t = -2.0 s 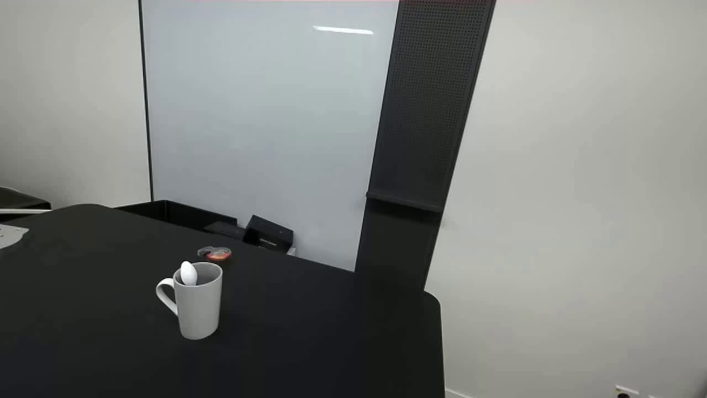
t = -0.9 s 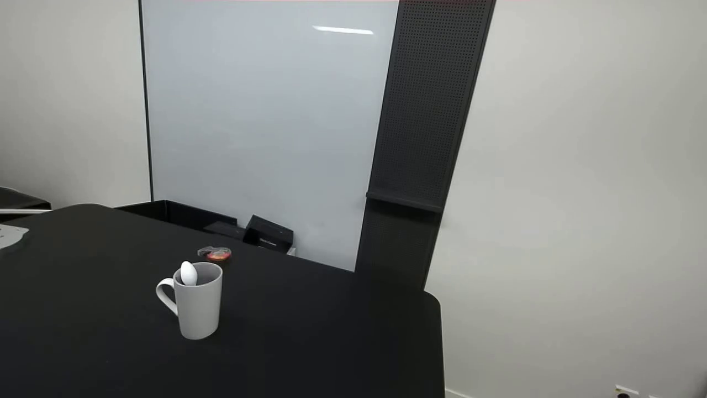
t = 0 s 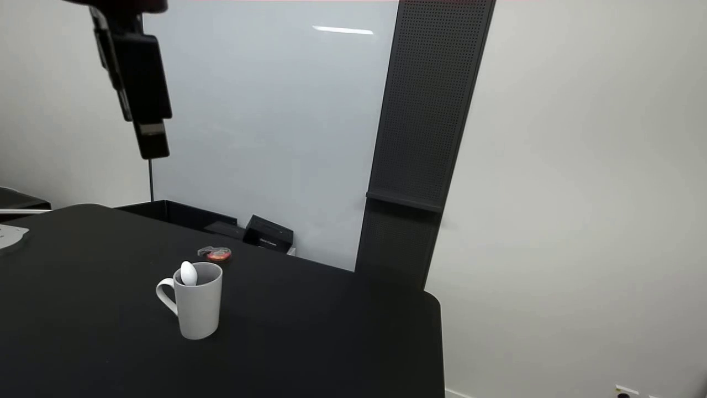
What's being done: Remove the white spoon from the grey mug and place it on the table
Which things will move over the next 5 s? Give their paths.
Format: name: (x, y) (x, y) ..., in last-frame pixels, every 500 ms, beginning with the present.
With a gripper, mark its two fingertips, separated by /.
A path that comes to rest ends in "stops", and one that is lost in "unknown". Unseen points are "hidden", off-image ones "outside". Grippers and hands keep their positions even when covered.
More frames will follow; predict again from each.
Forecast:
gripper: (158, 154)/(140, 121) (222, 153)/(209, 130) (268, 160)/(253, 146) (281, 154)/(266, 144) (276, 156)/(262, 147) (258, 155)/(245, 147) (238, 154)/(225, 143) (237, 154)/(225, 143) (225, 164)/(213, 155) (204, 183)/(190, 177) (209, 195)/(193, 190)

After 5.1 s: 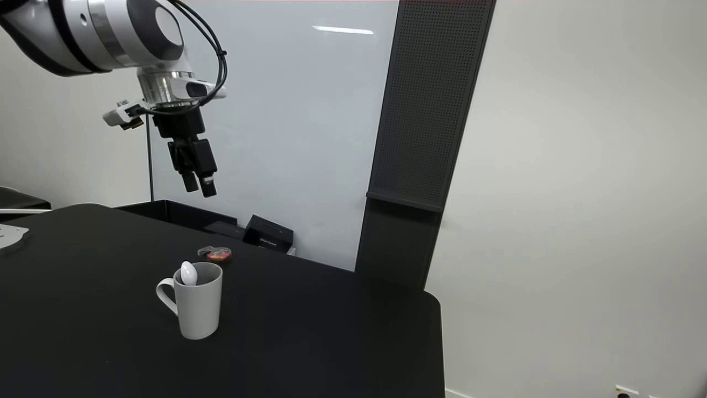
gripper: (210, 196)/(194, 191) (208, 207)/(191, 204) (198, 220)/(180, 217) (190, 233)/(171, 227) (190, 243)/(171, 237) (195, 255)/(175, 248) (197, 260)/(178, 253) (196, 264)/(186, 260) (195, 260)/(195, 260) (199, 259)/(189, 256) (199, 256)/(180, 251)

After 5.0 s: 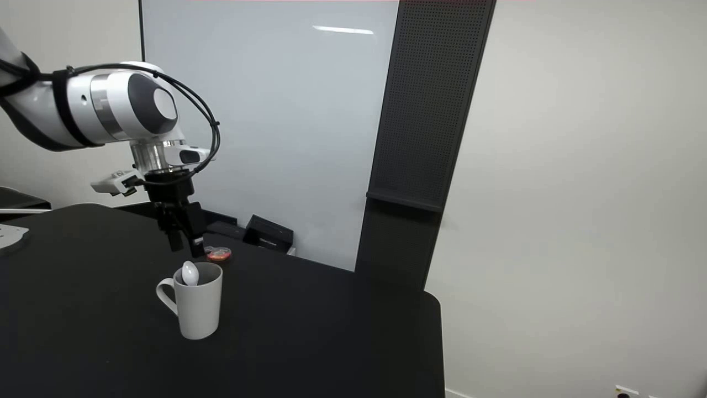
white plastic spoon: (194, 292) (194, 292) (194, 292) (194, 292) (194, 292) (193, 292) (191, 276) (189, 258) (183, 235) (153, 207) (98, 206)
grey mug: (193, 300) (193, 300) (193, 300) (193, 300) (193, 300) (193, 300) (191, 295) (189, 290) stops
gripper: (199, 256)/(180, 251) (198, 257)/(178, 251) (196, 258)/(177, 252) (194, 260)/(176, 253) (195, 262)/(178, 255) (192, 265)/(184, 261) (191, 261)/(189, 260) (194, 247)/(193, 247) (191, 208)/(190, 208) (167, 173)/(166, 172) (118, 179)/(116, 178)

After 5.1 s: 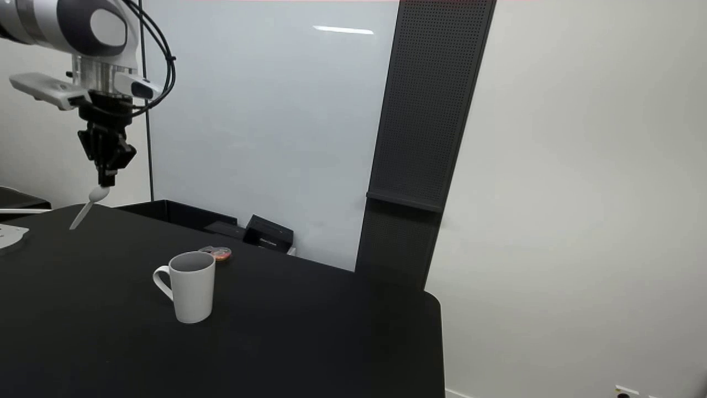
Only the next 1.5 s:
white plastic spoon: (91, 206) (70, 254) (65, 292) (69, 304)
gripper: (110, 184)/(109, 184) (77, 237)/(76, 236) (86, 278)/(85, 278) (106, 283)/(93, 274)

